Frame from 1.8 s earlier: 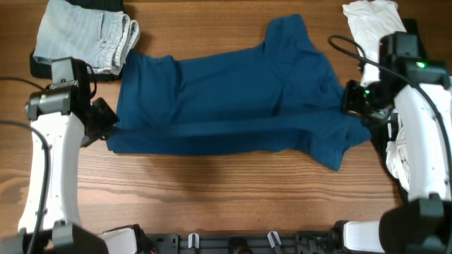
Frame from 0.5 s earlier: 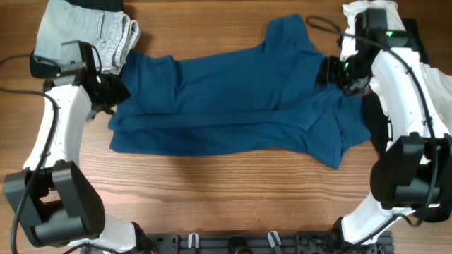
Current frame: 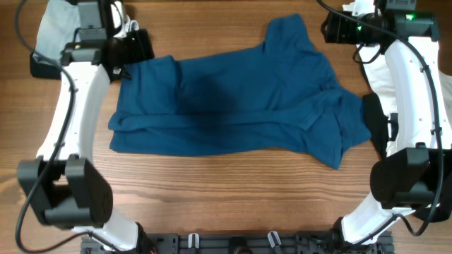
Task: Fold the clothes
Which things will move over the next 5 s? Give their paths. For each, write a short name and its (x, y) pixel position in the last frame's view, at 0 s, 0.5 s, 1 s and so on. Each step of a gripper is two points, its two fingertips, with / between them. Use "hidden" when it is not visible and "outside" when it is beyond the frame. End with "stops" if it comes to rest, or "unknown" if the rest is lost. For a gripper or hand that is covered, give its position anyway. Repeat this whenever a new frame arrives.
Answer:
blue shirt: (247, 104) (247, 104) (247, 104) (249, 102) (252, 99) (254, 95) stops
robot's left gripper: (120, 49)/(149, 43) (126, 58)/(155, 52) (126, 62)/(155, 55) (126, 62)/(155, 56) (127, 62)/(155, 56) (127, 51)/(155, 45) (129, 53)/(156, 48) (130, 62)/(157, 57) (132, 39)/(159, 34) (139, 44)/(163, 39) (139, 49)/(163, 45)
robot's right gripper: (323, 28)/(350, 29) (299, 25)/(323, 24) (288, 37)/(310, 35) (304, 45)/(310, 45) (326, 44)/(326, 44) (326, 41)/(347, 44) (334, 15)/(363, 19) (331, 25)/(361, 30) (326, 25)/(357, 29) stops

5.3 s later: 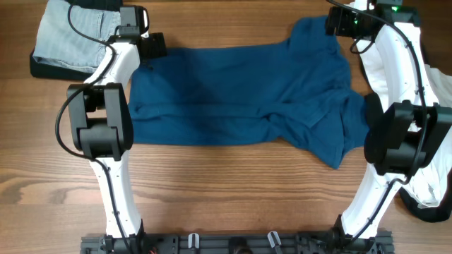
blue shirt: (254, 95) (254, 95) (254, 95) (254, 95) (254, 95) (254, 95) (253, 91) (257, 110) (258, 114) stops
robot's left gripper: (138, 48)/(161, 45) (146, 47)/(148, 47) (155, 51)/(155, 51) (159, 52)/(160, 52) (159, 52)/(160, 52) (158, 49)/(158, 49) (149, 35)/(149, 35) (135, 75)/(136, 75) (127, 83)/(127, 83) (123, 104)/(149, 99) (129, 98)/(156, 95)
robot's right gripper: (326, 23)/(357, 27) (326, 21)/(358, 25) (324, 11)/(354, 12) (315, 25)/(336, 27) (321, 26)/(322, 26) (323, 32)/(324, 32) (345, 18)/(345, 18) (360, 63)/(360, 63) (352, 89)/(352, 89) (344, 113)/(352, 116) (333, 62)/(360, 67)

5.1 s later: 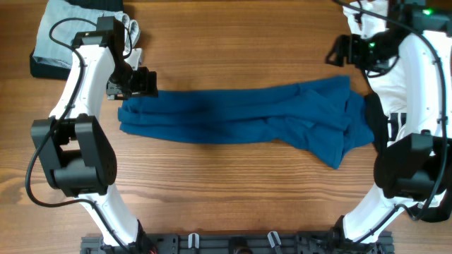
blue shirt: (260, 116) (260, 116) (260, 116) (260, 116) (260, 116) (258, 115) (242, 113) (215, 109) (198, 107) (222, 112) (226, 114)
robot's left gripper: (130, 97)/(157, 95) (128, 92)/(154, 90) (125, 102)/(151, 100) (128, 109)/(152, 109) (119, 115)/(140, 114) (140, 119)/(141, 119) (107, 95)/(107, 94) (76, 78)/(77, 78) (64, 70)/(65, 70) (137, 74)/(137, 74) (174, 92)/(174, 92)
robot's right gripper: (325, 59)/(353, 63) (311, 52)/(342, 55) (310, 50)/(341, 53) (310, 51)/(341, 54) (310, 51)/(341, 55) (310, 53)/(340, 58) (306, 62)/(307, 62) (288, 101)/(288, 101) (286, 104)/(286, 104) (287, 95)/(287, 95) (297, 86)/(298, 86)

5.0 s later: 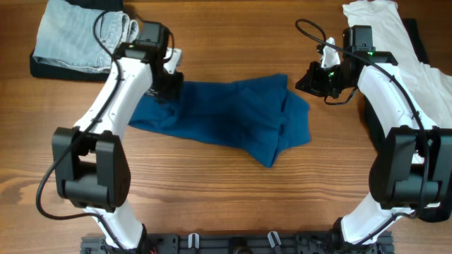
blue shirt: (226, 114) (225, 114) (207, 111) (217, 113) (223, 114) (224, 114) (223, 114) (222, 114) (217, 114) (243, 107) (272, 99)
robot's left gripper: (172, 92)/(172, 92) (158, 92)/(159, 92) (70, 75)/(70, 75) (122, 74)/(122, 74) (163, 92)/(173, 94) (140, 86)/(172, 89) (145, 86)/(174, 89) (145, 86)/(174, 89) (145, 86)/(175, 89) (125, 89)/(154, 88) (91, 83)/(126, 78)
robot's right gripper: (297, 86)/(298, 86) (297, 86)/(298, 87) (297, 87)/(298, 87) (297, 87)/(298, 87) (298, 88)/(298, 88) (297, 89)/(300, 90) (295, 106)/(308, 111) (292, 115)/(311, 122) (270, 117)/(287, 122) (302, 114)/(302, 115) (313, 73)/(314, 73)

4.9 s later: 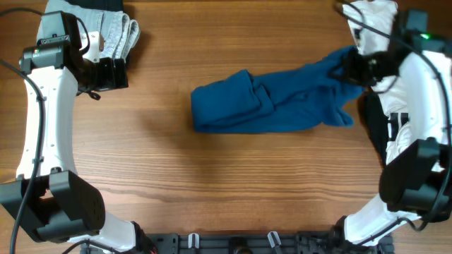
blue shirt: (275, 99) (252, 101) (233, 103) stops
robot's left gripper: (91, 84)/(126, 79) (90, 83)/(126, 78) (91, 83)/(126, 77) (90, 81)/(126, 76) (90, 81)/(126, 76) (89, 80)/(126, 75) (89, 80)/(126, 74) (70, 86)/(107, 76) stops
robot's right gripper: (327, 73)/(327, 73) (232, 79)/(232, 79) (189, 103)/(206, 99) (201, 95)/(223, 89) (208, 106)/(231, 99) (221, 93)/(235, 89) (221, 93)/(221, 93) (184, 68)/(197, 61) (201, 93)/(231, 84) (198, 116)/(216, 104) (206, 121)/(206, 121)

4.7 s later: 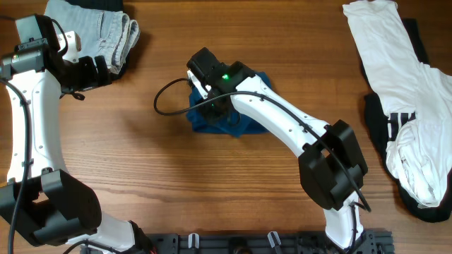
blue shirt: (231, 102) (229, 103) (227, 105) stops
robot's left gripper: (72, 85)/(108, 76) (72, 84)/(108, 74) (73, 83)/(109, 73) (139, 87)/(167, 84) (196, 96)/(222, 101) (192, 100)/(219, 103) (170, 99)/(200, 92) (172, 102)/(202, 95) (172, 102)/(202, 95) (173, 104)/(202, 97) (186, 110)/(213, 105)
robot's right gripper: (210, 113)/(212, 111) (191, 135)/(193, 133) (197, 100)/(229, 87) (254, 64)/(285, 65) (265, 63)/(296, 65) (265, 63)/(296, 65) (265, 61)/(296, 62) (266, 59)/(298, 61) stops

